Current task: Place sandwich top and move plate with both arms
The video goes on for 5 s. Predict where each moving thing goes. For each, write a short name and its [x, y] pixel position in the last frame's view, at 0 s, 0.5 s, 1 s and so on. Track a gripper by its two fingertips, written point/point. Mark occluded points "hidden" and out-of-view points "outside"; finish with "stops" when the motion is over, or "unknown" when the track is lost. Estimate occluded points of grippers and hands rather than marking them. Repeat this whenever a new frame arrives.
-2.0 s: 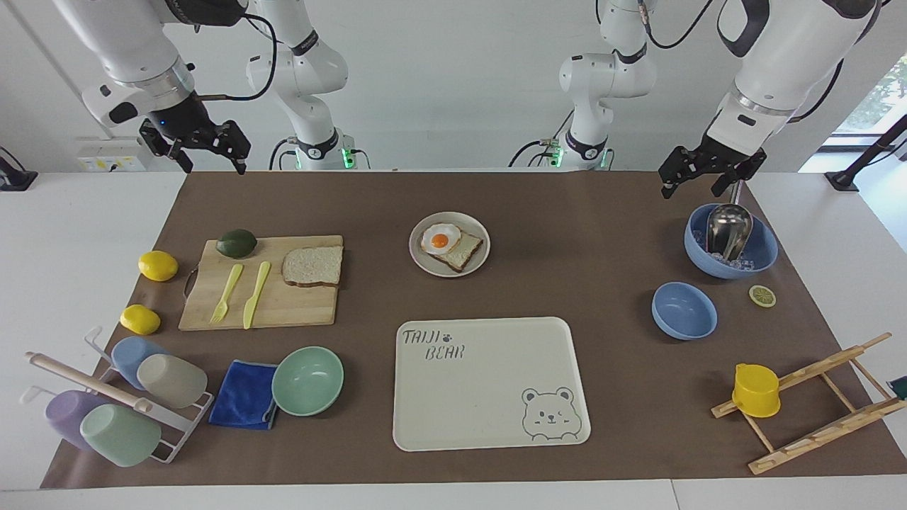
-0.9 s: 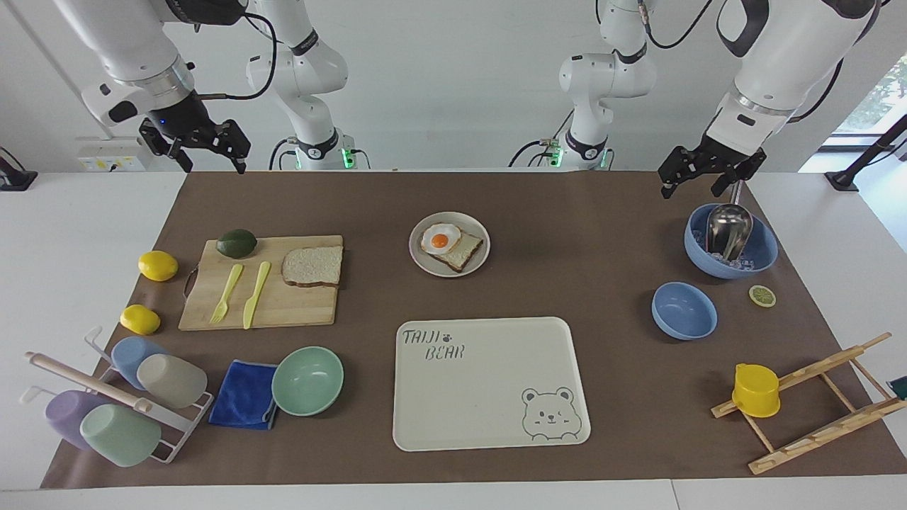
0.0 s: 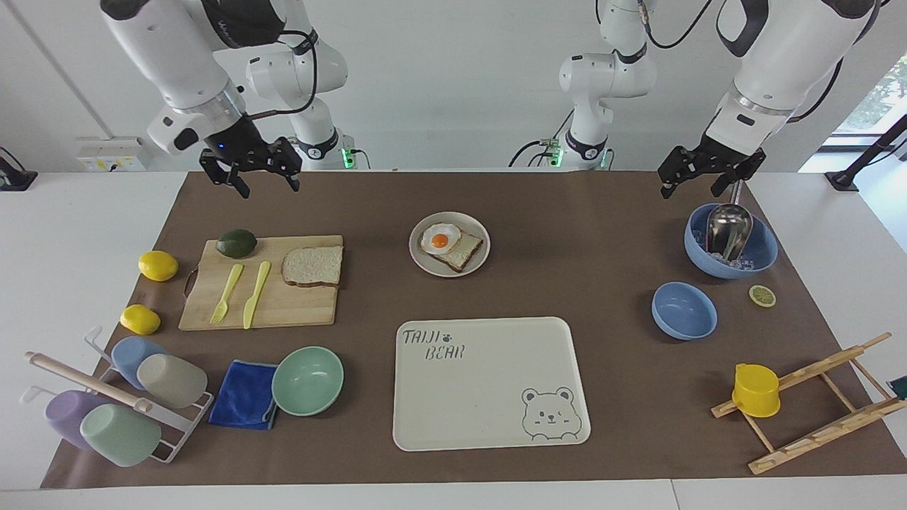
plain bread slice: [313, 266] [313, 266] [313, 266] [313, 266] [312, 266] [311, 266] [307, 267] [305, 267] [322, 254] [395, 237] [430, 232]
robot's right gripper: [247, 194]/[293, 188] [272, 222]/[319, 221] [298, 237]/[340, 244] [333, 264]/[368, 271] [319, 265]/[353, 272] [325, 267]/[343, 271] [332, 269]/[335, 269] [323, 263]/[325, 264] [340, 248]/[342, 248] [419, 231]/[421, 231] [453, 223]/[455, 224]

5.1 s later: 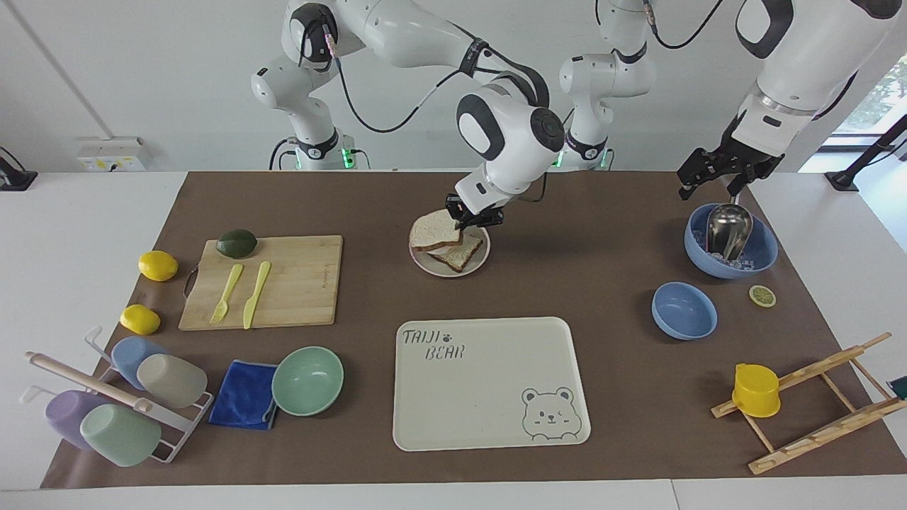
robot's left gripper: [687, 195]/[732, 191] [687, 196]/[732, 192] [686, 196]/[731, 192] [686, 198]/[731, 194] [685, 199]/[730, 195] [686, 199]/[730, 195] [669, 208]/[712, 205] [603, 222]/[642, 225] [534, 229]/[570, 235] [501, 246]/[534, 246] [490, 250]/[523, 251]
robot's right gripper: [457, 227]/[459, 227] [467, 241]/[469, 242] [465, 246]/[466, 247] [471, 245]/[473, 246] [469, 249]/[472, 250] [460, 243]/[490, 252] [401, 225]/[444, 236] [298, 204]/[345, 211] [209, 181]/[259, 182] [209, 172]/[259, 170] [194, 155]/[242, 154]

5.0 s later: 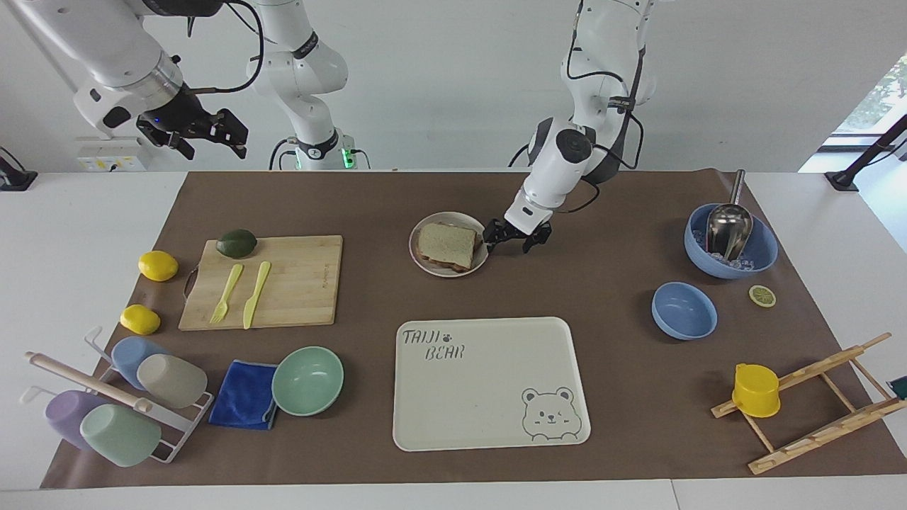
plain bread slice: [446, 245] [447, 245] [450, 248] [453, 256] [454, 259] [460, 270] [479, 285] [492, 318] [483, 353] [488, 372] [493, 383]
round white plate: [449, 244] [450, 244] [452, 247] [453, 254] [455, 257] [461, 267] [478, 281] [489, 311] [481, 345] [485, 365] [489, 375]
bread slice with fried egg: [451, 246] [451, 247] [453, 251] [455, 259] [456, 262] [461, 273] [478, 287] [489, 318] [480, 351] [485, 370] [489, 381]
robot's left gripper: [490, 250]/[523, 251] [479, 250]/[508, 251] [487, 253]/[496, 253] [489, 252]/[491, 252] [490, 253]/[491, 253] [499, 259]/[500, 259] [520, 270]/[522, 270] [533, 297]/[534, 297] [521, 331]/[523, 331] [528, 348]/[529, 348] [528, 359]/[530, 359]

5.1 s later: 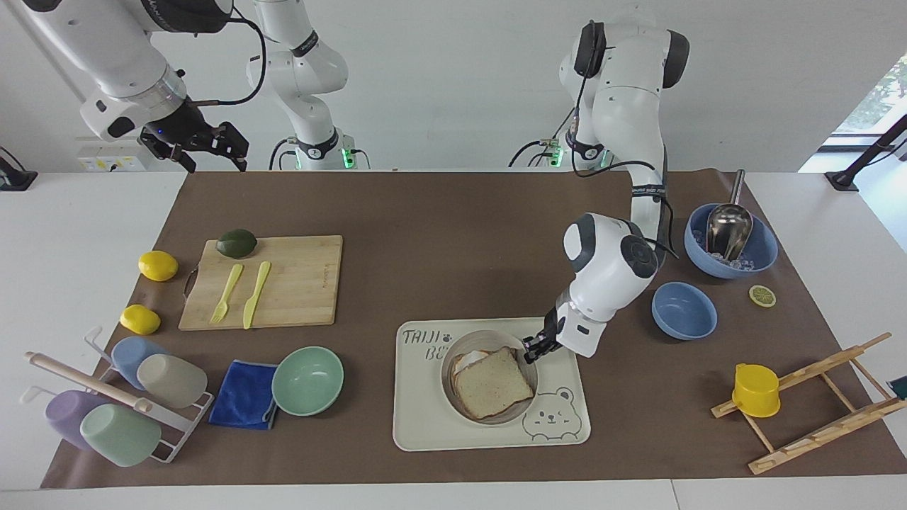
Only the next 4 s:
robot's left gripper: [529, 360]/[530, 359] [520, 361]/[545, 355] [518, 351]/[550, 344] [549, 317]/[585, 311] [619, 270]/[659, 263] [663, 200]/[706, 196] [642, 193]/[686, 193] [665, 187]/[714, 187] [659, 188]/[707, 189]
robot's right gripper: [195, 169]/[242, 168] [177, 181]/[227, 182] stops

